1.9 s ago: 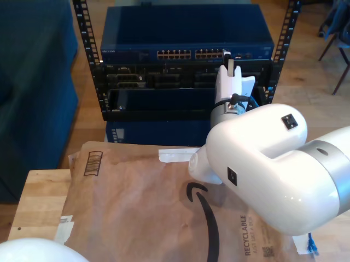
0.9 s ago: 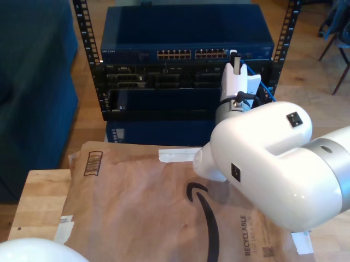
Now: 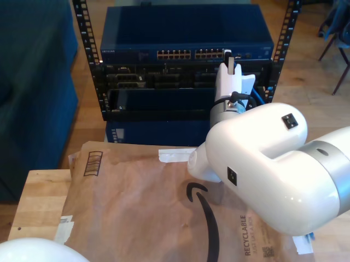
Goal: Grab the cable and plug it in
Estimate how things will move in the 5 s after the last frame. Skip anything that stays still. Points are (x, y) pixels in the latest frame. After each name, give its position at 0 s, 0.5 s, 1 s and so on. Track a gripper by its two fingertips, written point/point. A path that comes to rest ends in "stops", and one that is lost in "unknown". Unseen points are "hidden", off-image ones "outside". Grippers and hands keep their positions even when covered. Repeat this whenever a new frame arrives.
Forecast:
blue ethernet cable: (270, 112) (259, 118) stops

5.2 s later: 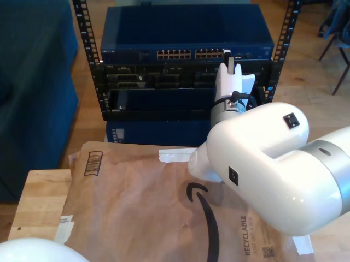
blue ethernet cable: (260, 116) (260, 116) (260, 115) (260, 116) (258, 115) (258, 115) (260, 115) (261, 115) (265, 112) stops
robot's right gripper: (226, 56)/(226, 59) (227, 56)/(227, 59) (228, 56)/(228, 59) (225, 56)/(225, 59) (224, 53)/(223, 56) (224, 56)/(224, 59) (227, 57)/(226, 63) (227, 57)/(227, 60) (234, 54)/(232, 61) (240, 75)/(238, 91) (338, 48)/(333, 82)

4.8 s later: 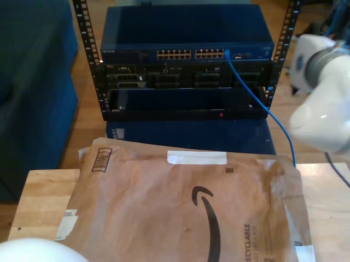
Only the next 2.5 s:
robot's right gripper: (302, 41)/(295, 68) outside outside outside outside outside

